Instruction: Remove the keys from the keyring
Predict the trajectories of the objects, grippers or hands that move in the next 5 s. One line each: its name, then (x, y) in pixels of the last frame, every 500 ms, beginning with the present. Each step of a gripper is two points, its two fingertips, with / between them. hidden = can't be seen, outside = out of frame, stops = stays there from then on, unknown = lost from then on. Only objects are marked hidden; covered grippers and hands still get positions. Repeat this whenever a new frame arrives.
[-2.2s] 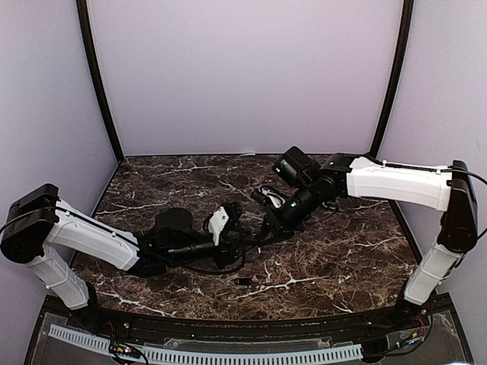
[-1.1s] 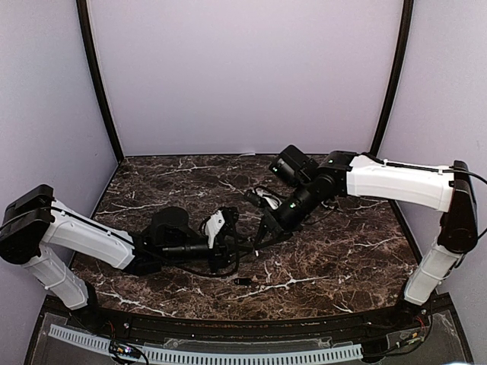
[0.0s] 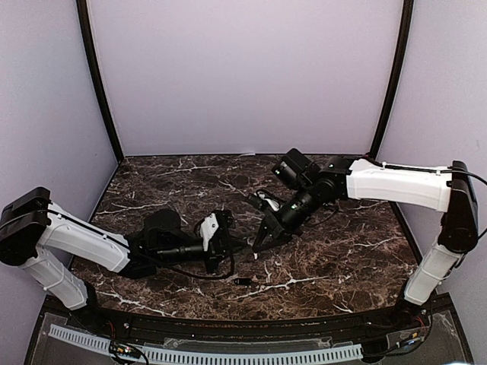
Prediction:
silver key: (255, 253) (250, 254) (237, 244) (232, 227) (239, 188) (241, 202) (247, 192) (250, 188) (252, 188) (258, 195) (261, 199)
metal keyring: (250, 243) (247, 243) (239, 232) (233, 213) (231, 178) (234, 189) (239, 181) (241, 179) (242, 180) (244, 184) (245, 188)
robot's left gripper: (245, 242)/(246, 242) (240, 240)/(241, 240) (237, 231)/(238, 231) (235, 204)/(235, 204) (228, 178)/(229, 179) (232, 190)/(232, 191) (240, 182)/(240, 182) (244, 184)/(244, 185) (245, 184)/(245, 185) (246, 188)/(246, 188) (247, 195)/(247, 195)
robot's right gripper: (255, 250)/(255, 250) (250, 251)/(250, 251) (239, 245)/(239, 245) (232, 234)/(232, 234) (234, 240)/(234, 240) (274, 183)/(275, 180) (249, 200)/(257, 186) (247, 198)/(253, 190) (250, 192)/(250, 192) (253, 214)/(264, 192) (254, 186)/(256, 179)

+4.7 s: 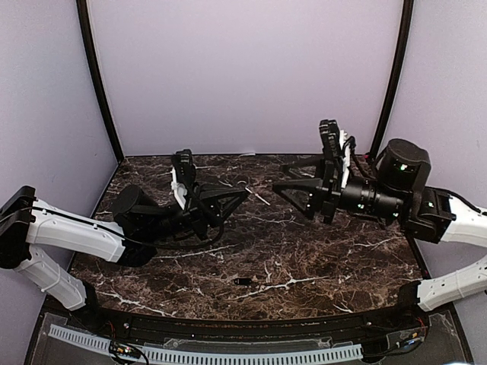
silver key: (260, 198) (261, 201) (260, 202) (249, 198) hidden (202, 319) (202, 319) (202, 319) (201, 319) (200, 319) (198, 322)
metal keyring: (244, 186) (245, 190) (244, 190) (243, 192) hidden (193, 319) (193, 319) (193, 319) (193, 319) (191, 319) (189, 321)
robot's left gripper: (246, 191)/(246, 192) (247, 195)/(247, 196) (246, 195)/(246, 195) (245, 192)/(246, 204) (237, 188)/(239, 207) (225, 204)/(233, 214) (194, 223)/(208, 224) (177, 221)/(189, 219) stops
robot's right gripper: (273, 185)/(281, 168) (249, 191)/(249, 186) (245, 187)/(245, 186) (245, 187)/(245, 187) (250, 187)/(250, 187) (259, 204)/(260, 203) (241, 281)/(245, 268) (203, 307)/(200, 293) (194, 316)/(190, 307) (193, 318)/(189, 310) (190, 322)/(184, 311)

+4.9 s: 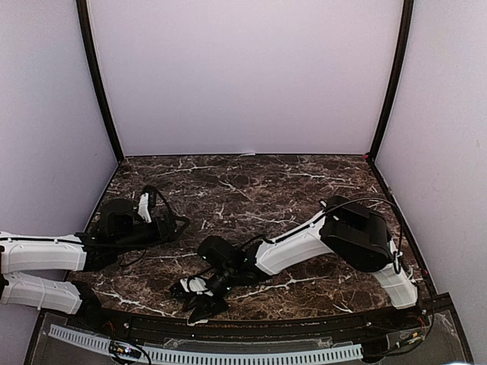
silver key: (199, 322) (196, 322) (207, 296) (221, 237) (225, 216) (227, 216) (233, 217) (237, 220) (234, 220) (234, 214) (234, 208)
metal keyring: (190, 322) (187, 320) (202, 295) (219, 232) (227, 207) (227, 207) (227, 209) (227, 210) (227, 209) (228, 205) (230, 200)
robot's left gripper: (176, 224)/(188, 221) (177, 226)/(189, 222) (179, 222)/(190, 220) (216, 221)/(221, 225) (228, 215)/(229, 218) (229, 214)/(229, 215) (232, 214)/(232, 214) (232, 213)/(231, 213) (233, 212)/(229, 214) (231, 208)/(222, 217) (247, 205)/(236, 217)
robot's right gripper: (191, 321)/(185, 311) (185, 319)/(183, 316) (203, 294)/(203, 294) (221, 213)/(221, 213) (229, 200)/(229, 200) (229, 202)/(229, 202) (229, 205)/(229, 205) (227, 205)/(227, 204) (225, 202)/(225, 202) (228, 191)/(228, 191) (229, 191)/(229, 191)

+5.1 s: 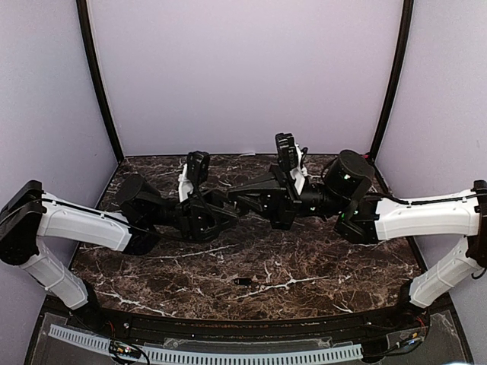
silver key: (235, 208) (235, 212) (235, 216) (235, 219) (237, 221) (238, 223) (241, 224) (239, 209) (236, 189) (234, 191) (232, 193)
metal keyring: (231, 200) (232, 204) (232, 207) (236, 210) (239, 214) (239, 220) (237, 219) (231, 204) (224, 186) stops
robot's left gripper: (248, 210)/(238, 220) (240, 212)/(233, 219) (236, 212)/(236, 213) (237, 213)/(237, 213) (239, 217)/(239, 217) (240, 224)/(239, 224) (236, 223)/(236, 223) (231, 199)/(231, 199) (225, 189)/(225, 189) stops
robot's right gripper: (229, 191)/(229, 191) (229, 196)/(229, 196) (229, 198)/(229, 198) (239, 205)/(239, 205) (241, 211)/(241, 211) (242, 219)/(242, 219) (261, 233)/(263, 204) (248, 232)/(252, 210) (240, 204)/(245, 189) (230, 196)/(232, 190) (231, 194)/(231, 194)

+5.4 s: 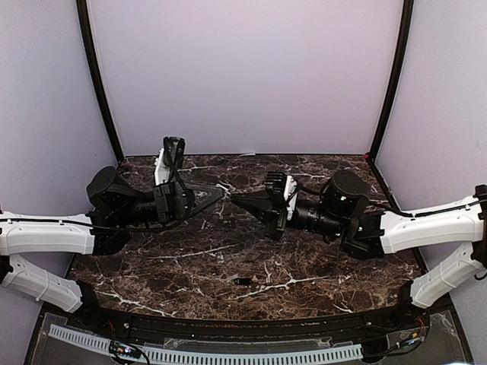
silver key: (231, 195) (222, 197) (216, 196) (214, 193) (215, 196) (220, 208) (225, 219) (231, 213) (229, 194) (217, 197) (217, 199)
metal keyring: (223, 189) (222, 187) (220, 183) (218, 180) (219, 184) (223, 198) (223, 210) (226, 205) (227, 186) (225, 186) (223, 189)
robot's left gripper: (222, 192)/(222, 192) (223, 190)/(222, 190) (219, 182)/(219, 182) (218, 180)/(218, 180) (217, 179)/(217, 179) (224, 199)/(223, 199) (221, 213)/(221, 213) (224, 215)/(224, 215) (227, 186)/(227, 186) stops
robot's right gripper: (233, 197)/(233, 197) (238, 204)/(244, 185) (224, 198)/(232, 181) (219, 194)/(228, 180) (218, 198)/(229, 179) (243, 210)/(240, 187) (237, 227)/(227, 213) (230, 224)/(221, 212) (232, 206)/(240, 191) (228, 193)/(236, 184) (230, 191)/(230, 191)

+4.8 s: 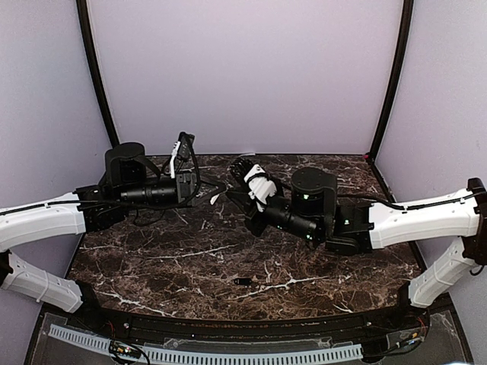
silver key: (217, 197) (217, 202) (218, 203) (218, 204) (217, 204) (217, 202) (216, 202) (216, 202) (215, 201) (220, 188) (235, 191)
metal keyring: (224, 186) (222, 192) (223, 193) (223, 193) (222, 194) (221, 192) (222, 191) (222, 193) (221, 190) (228, 180) (243, 189)
robot's left gripper: (224, 188)/(224, 188) (222, 193)/(223, 193) (223, 193)/(223, 192) (223, 194)/(223, 194) (222, 194)/(222, 194) (223, 193)/(223, 193) (221, 192)/(222, 192) (222, 192)/(223, 192) (222, 192)/(222, 192) (228, 180)/(229, 180) (243, 193)/(244, 193)
robot's right gripper: (229, 192)/(230, 190) (233, 190)/(233, 190) (244, 176)/(244, 176) (245, 182)/(251, 172) (223, 209)/(231, 196) (223, 200)/(227, 196) (230, 196)/(230, 196) (237, 193)/(237, 193) (238, 196)/(241, 189) (237, 199)/(249, 184) (246, 204)/(259, 195)

